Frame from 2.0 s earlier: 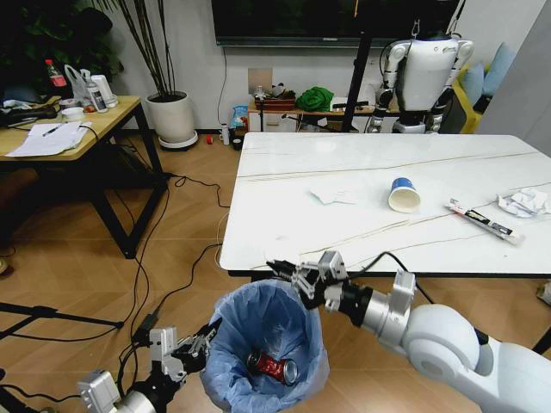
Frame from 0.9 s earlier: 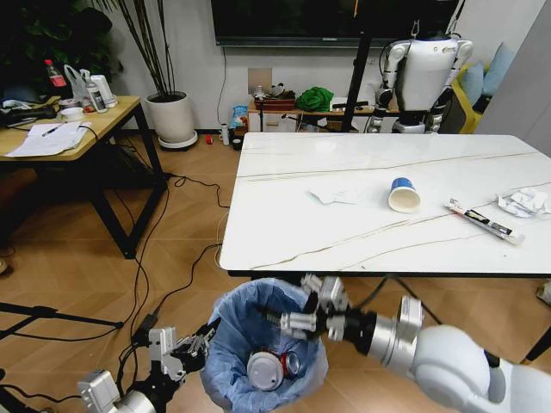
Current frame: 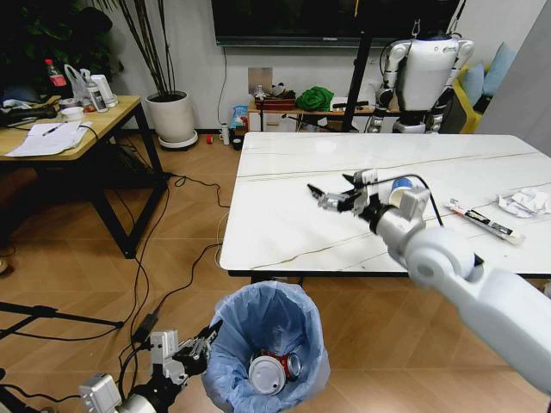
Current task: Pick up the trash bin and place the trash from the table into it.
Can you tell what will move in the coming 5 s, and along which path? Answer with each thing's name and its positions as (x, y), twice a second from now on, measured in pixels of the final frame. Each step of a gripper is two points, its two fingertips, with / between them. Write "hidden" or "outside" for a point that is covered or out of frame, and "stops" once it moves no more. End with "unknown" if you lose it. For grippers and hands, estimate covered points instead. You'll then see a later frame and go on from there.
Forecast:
trash bin with blue liner: (267, 348) (265, 345) (263, 344) (263, 344) (263, 344) (267, 348) (265, 348) (261, 343) stops
red soda can: (276, 363) (275, 361) (274, 359) (273, 359) (273, 359) (277, 362) (276, 363) (270, 357) (269, 356) stops
white plastic cup lid: (267, 374) (266, 372) (264, 371) (264, 370) (263, 370) (268, 374) (268, 374) (262, 367) stops
light blue face mask: (334, 195) (334, 195) (334, 195) (334, 196) (333, 197) (324, 190) (261, 226) (252, 272) (254, 297) (256, 322) (257, 343)
robot's left gripper: (218, 323)/(218, 323) (216, 320)/(216, 320) (215, 319)/(215, 319) (214, 319)/(214, 319) (214, 319)/(214, 319) (217, 321)/(217, 321) (218, 322)/(218, 322) (213, 317)/(213, 317) (211, 316)/(212, 316) stops
robot's right gripper: (343, 175)/(314, 183) (350, 189)/(323, 194) (349, 192)/(323, 196) (346, 195)/(329, 199) (339, 198)/(335, 199) (332, 193)/(332, 193) (268, 237)/(268, 237) (263, 279)/(263, 279) (268, 298)/(268, 298) (272, 294)/(262, 318) (288, 242)/(266, 276)

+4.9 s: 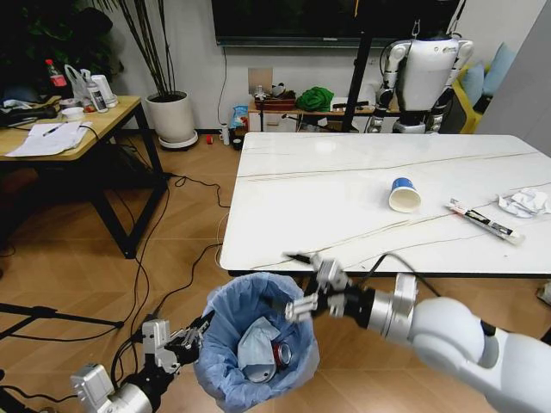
blue paper cup: (404, 194) (404, 194) (404, 194) (404, 194) (404, 194) (405, 195) (403, 193) (357, 190) (279, 249) (270, 282) (271, 310)
robot's right gripper: (285, 250)/(264, 286) (361, 179)/(329, 193) (418, 171)/(385, 175) (430, 185)/(399, 187) (433, 196)/(405, 198) (425, 196)/(413, 196) (418, 197)/(418, 197) (372, 189)/(372, 190) (296, 245)/(295, 246) (285, 281)/(285, 281) (285, 283)/(281, 299)

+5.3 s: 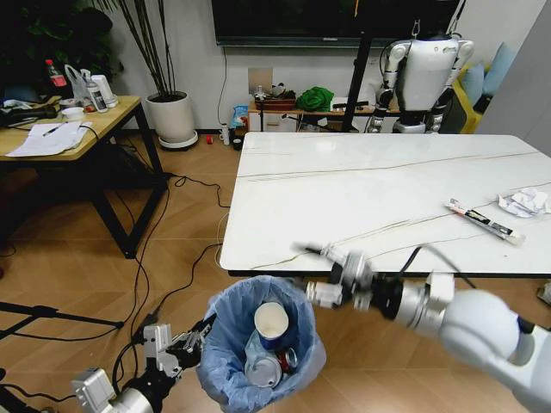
red soda can: (275, 358) (272, 355) (269, 351) (265, 348) (273, 353) (277, 356) (277, 356) (277, 357) (276, 359) stops
white plastic cup lid: (263, 371) (260, 367) (257, 363) (253, 360) (261, 365) (265, 369) (264, 368) (264, 369) (263, 371) (262, 371) (259, 368)
light blue face mask: (260, 348) (257, 345) (253, 342) (250, 339) (257, 344) (261, 346) (261, 347) (260, 348) (260, 349) stops
long black and white wrapper: (484, 221) (484, 221) (484, 221) (484, 221) (484, 221) (458, 223) (417, 224) (389, 224) (365, 224) (350, 225) (350, 225)
crumpled white paper: (525, 203) (525, 203) (525, 203) (525, 203) (525, 203) (502, 204) (464, 205) (438, 205) (415, 205) (402, 206) (402, 206)
crumpled yellow wrapper: hidden hidden hidden hidden hidden hidden (534, 231) (514, 231) (489, 231) (474, 231) (474, 231)
robot's right gripper: (296, 244)/(284, 270) (406, 156)/(373, 165) (496, 185)/(456, 182) (529, 223)/(486, 220) (530, 234)/(487, 231) (529, 237)/(487, 233) (527, 237)/(485, 234) (527, 237)/(485, 235) (524, 228)/(478, 230) (441, 224)/(404, 235) (400, 222)/(370, 232)

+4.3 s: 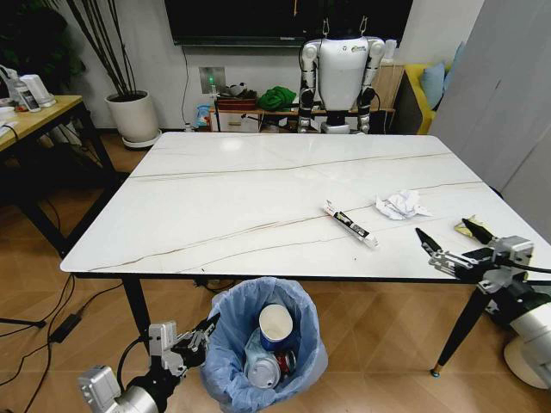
trash bin with blue liner: (265, 344) (262, 343) (259, 342) (257, 342) (254, 341) (253, 340) (253, 340) (256, 341) (259, 340) (260, 336) (262, 335)
red soda can: (275, 360) (273, 358) (270, 356) (269, 355) (267, 353) (266, 352) (266, 352) (268, 354) (271, 352) (273, 348) (275, 346)
white plastic cup lid: (263, 372) (260, 369) (257, 367) (256, 367) (254, 365) (253, 364) (253, 364) (256, 365) (259, 364) (261, 360) (264, 359)
blue paper cup: (275, 327) (273, 326) (270, 324) (268, 324) (266, 323) (264, 322) (264, 322) (266, 323) (269, 322) (271, 318) (272, 317)
long black and white wrapper: (350, 225) (350, 225) (350, 225) (350, 225) (350, 225) (350, 225) (351, 225) (338, 220) (315, 238) (294, 273) (272, 309)
robot's left gripper: (215, 316)/(215, 316) (213, 314)/(213, 314) (210, 314)/(210, 314) (208, 314)/(208, 314) (206, 313)/(206, 313) (204, 312)/(205, 312) (205, 312)/(205, 312) (207, 315)/(207, 315) (204, 311)/(205, 311) (207, 308)/(207, 308) (210, 308)/(210, 308)
robot's right gripper: (459, 221)/(421, 230) (412, 226)/(380, 239) (395, 230)/(367, 240) (384, 230)/(358, 238) (373, 229)/(348, 236) (367, 230)/(349, 235) (360, 233)/(356, 234) (359, 230)/(359, 230) (307, 264)/(307, 264) (305, 309)/(305, 310) (306, 299)/(306, 315)

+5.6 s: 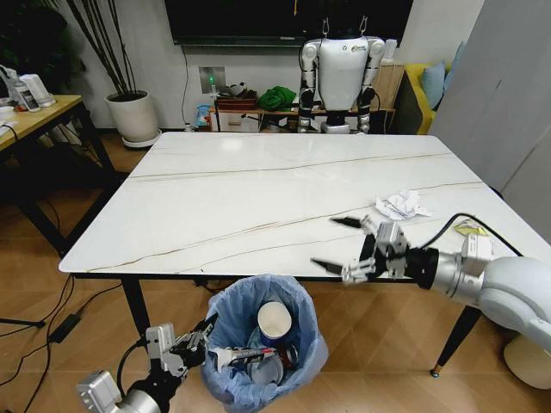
crumpled white paper: (402, 206) (402, 206) (402, 206) (400, 205) (395, 202) (385, 189) (358, 205) (323, 243) (287, 282) (274, 310) (275, 332)
robot's right gripper: (330, 223)/(315, 259) (391, 187)/(363, 202) (430, 198)/(401, 200) (416, 207)/(390, 207) (407, 204)/(394, 204) (404, 198)/(403, 198) (337, 201)/(337, 202) (298, 266)/(298, 266) (291, 295)/(291, 297) (292, 285)/(290, 317) (322, 205)/(304, 244)

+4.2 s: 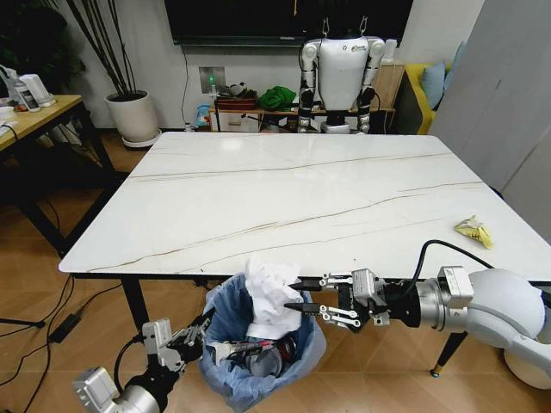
crumpled white paper: (273, 298) (274, 319) (276, 340) (276, 353) (275, 353) (274, 351) (272, 352) (272, 352) (272, 352) stops
crumpled yellow wrapper: (474, 231) hidden hidden hidden (474, 231) (474, 231) (474, 231) (472, 232) (467, 232) (433, 239) (353, 257)
robot's right gripper: (291, 292)/(290, 307) (297, 255)/(290, 296) (349, 176)/(326, 205) (418, 167)/(393, 181) (464, 197)/(436, 205) (471, 213)/(445, 219) (479, 217)/(453, 222) (475, 222)/(452, 227) (462, 225)/(453, 226) (446, 214)/(446, 214) (341, 241)/(341, 241)

